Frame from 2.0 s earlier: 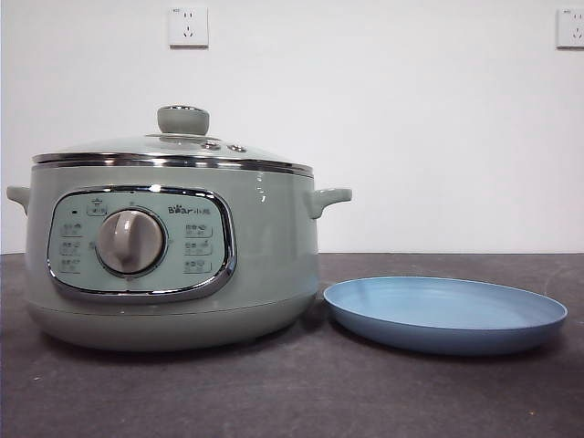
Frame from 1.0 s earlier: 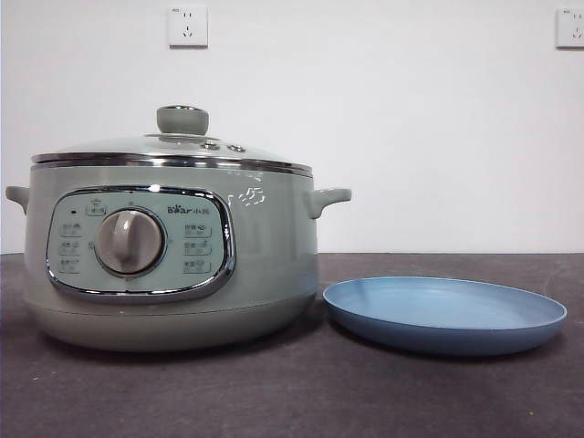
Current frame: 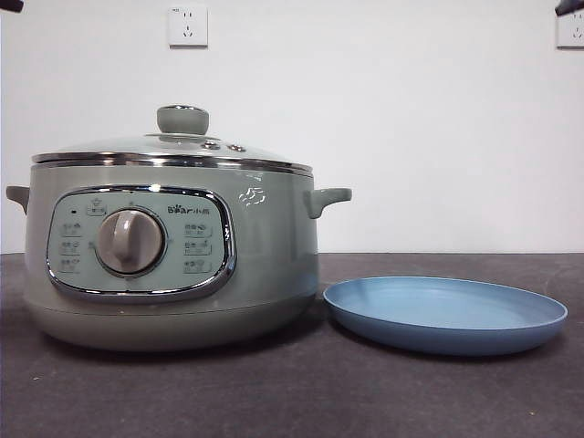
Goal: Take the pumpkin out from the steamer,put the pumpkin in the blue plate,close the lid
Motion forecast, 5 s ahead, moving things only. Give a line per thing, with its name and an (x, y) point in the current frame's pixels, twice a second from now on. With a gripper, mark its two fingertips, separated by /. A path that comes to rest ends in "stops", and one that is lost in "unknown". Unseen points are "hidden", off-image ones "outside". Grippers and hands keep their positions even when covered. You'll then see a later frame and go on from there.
glass steamer lid with knob: (173, 148) (173, 148) (173, 148) (173, 148) (173, 148) (173, 148) (140, 70) (61, 3) (30, 3) (23, 4) (54, 1)
small orange pumpkin: hidden hidden hidden hidden hidden hidden hidden hidden hidden (190, 171) (406, 116)
left gripper: (21, 7)/(59, 0) (73, 42)/(119, 3) (154, 77)/(204, 57) (165, 124)/(213, 111) (165, 121)/(208, 114) (165, 120)/(207, 115) (131, 33)/(173, 27) outside outside outside outside
right gripper: (538, 0)/(557, 12) (560, 0)/(571, 27) (566, 0)/(575, 34) (566, 0)/(576, 36) (566, 0)/(576, 36) (566, 0)/(575, 35) (478, 0)/(521, 38) (290, 7)/(355, 73) (180, 173)/(249, 191) (155, 181)/(226, 179) (372, 124)/(444, 104)

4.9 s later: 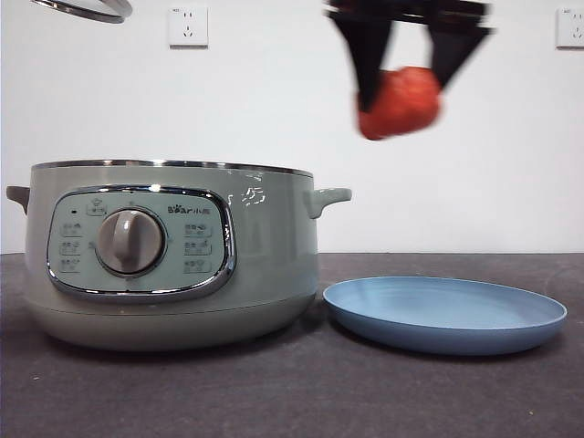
glass steamer lid with knob: (50, 1) (82, 1) (82, 3) (89, 50) (117, 103) (172, 144) (184, 149) (171, 150) stops
small orange pumpkin: (399, 102) (456, 218) (435, 290) stops
left gripper: outside outside outside outside (106, 62)/(151, 62) (166, 118)/(206, 113) (172, 120)/(214, 114) (162, 123)/(205, 118) (160, 124)/(204, 118) (139, 110)/(187, 101) (109, 48)/(145, 37)
right gripper: (366, 109)/(436, 89) (417, 227)/(499, 209) (395, 296)/(478, 281) (404, 153)/(491, 159) (452, 0)/(522, 19) outside outside outside outside outside outside

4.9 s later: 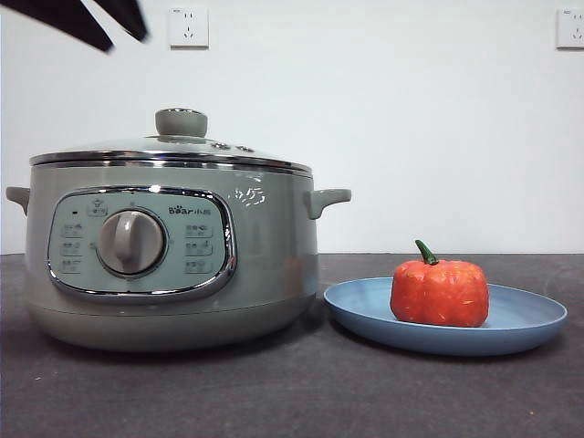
right gripper: outside (550, 36)/(582, 50) (557, 47)/(582, 62) (561, 54)/(582, 68) (561, 54)/(582, 68) (561, 54)/(582, 68) (561, 54)/(582, 68) (561, 54)/(582, 68) outside outside outside

